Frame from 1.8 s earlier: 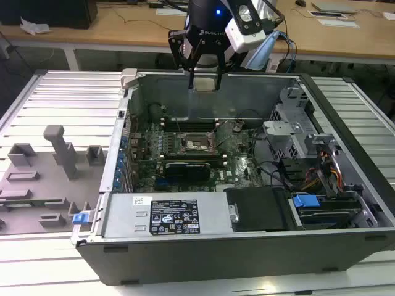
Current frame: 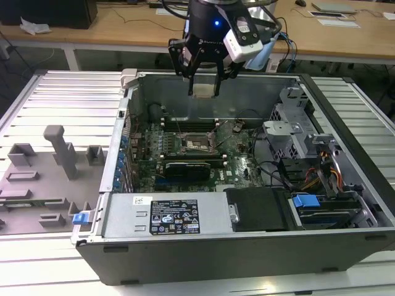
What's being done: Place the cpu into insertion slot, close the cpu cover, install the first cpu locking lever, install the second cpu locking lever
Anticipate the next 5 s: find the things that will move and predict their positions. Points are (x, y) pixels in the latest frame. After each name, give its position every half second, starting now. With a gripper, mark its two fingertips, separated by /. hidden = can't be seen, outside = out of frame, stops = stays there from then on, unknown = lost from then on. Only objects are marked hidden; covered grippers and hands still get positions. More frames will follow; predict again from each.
silver CPU chip: (204, 91) (204, 92) (203, 93) (203, 95) (203, 96) (203, 97) stops
gripper: (214, 95)/(192, 94) (214, 97)/(192, 96) (213, 98)/(192, 97) (213, 99)/(192, 98) (213, 100)/(192, 99) (213, 102)/(192, 101) (213, 102)/(192, 101) (214, 103)/(192, 101) (214, 104)/(193, 101) stops

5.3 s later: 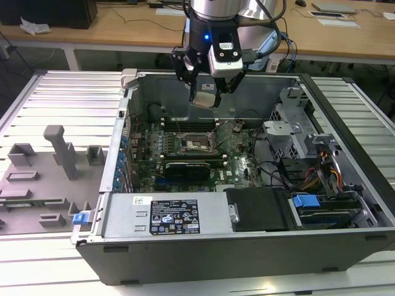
silver CPU chip: (204, 100) (204, 101) (204, 101) (205, 102) (206, 103) (206, 104) (206, 105) (206, 107) (206, 110) (206, 114) (206, 117)
gripper: (215, 106)/(195, 101) (215, 107)/(196, 101) (216, 108)/(197, 101) (216, 109)/(198, 101) (216, 110)/(199, 101) (216, 112)/(200, 102) (216, 113)/(202, 102) (215, 116)/(203, 104) (215, 119)/(204, 106) (214, 122)/(206, 109) (212, 126)/(207, 113)

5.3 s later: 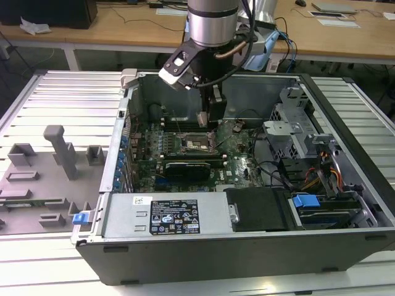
silver CPU chip: (206, 119) (204, 123) (202, 126) (201, 129) (199, 133) (198, 135) (197, 138) (197, 140) stops
gripper: (212, 129)/(208, 115) (209, 133)/(206, 119) (207, 136)/(204, 122) (205, 138)/(203, 125) (203, 141)/(201, 128) (201, 143)/(199, 130) (200, 145)/(199, 132) (199, 147)/(197, 135) stops

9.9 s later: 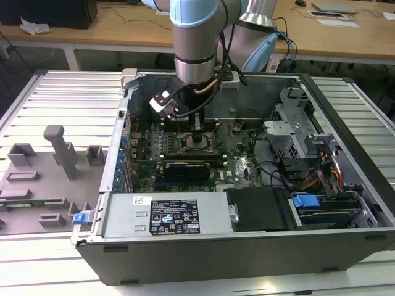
gripper: (198, 142)/(197, 139) (198, 141)/(198, 140) (198, 139)/(198, 139) (198, 137)/(198, 137) (198, 133)/(198, 133) (199, 128)/(199, 128) (199, 123)/(199, 123) stops

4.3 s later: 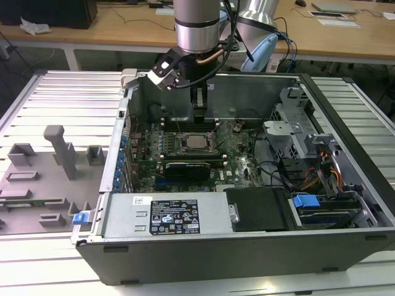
gripper: (199, 123)/(199, 123) (199, 123)/(199, 123) (201, 123)/(201, 123) (205, 123)/(205, 123) (212, 123)/(212, 123) (223, 123)/(223, 123) (234, 123)/(234, 123) (238, 126)/(238, 126) (238, 129)/(238, 129) (236, 129)/(235, 129) (231, 129)/(231, 129)

